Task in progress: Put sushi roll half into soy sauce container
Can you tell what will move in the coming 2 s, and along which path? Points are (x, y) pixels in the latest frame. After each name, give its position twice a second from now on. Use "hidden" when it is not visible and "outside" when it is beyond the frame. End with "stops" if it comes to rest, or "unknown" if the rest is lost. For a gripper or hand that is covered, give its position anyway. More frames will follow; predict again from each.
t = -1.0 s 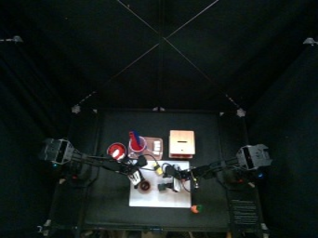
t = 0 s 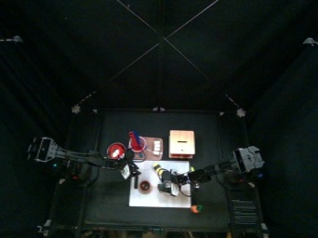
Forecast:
dark green sushi roll half: (161, 187) (160, 188) (154, 188) (145, 186) (144, 186)
robot's left gripper: (138, 170) (137, 169) (133, 166) stops
robot's right gripper: (164, 187) (162, 187) (156, 187) (147, 184) (146, 184)

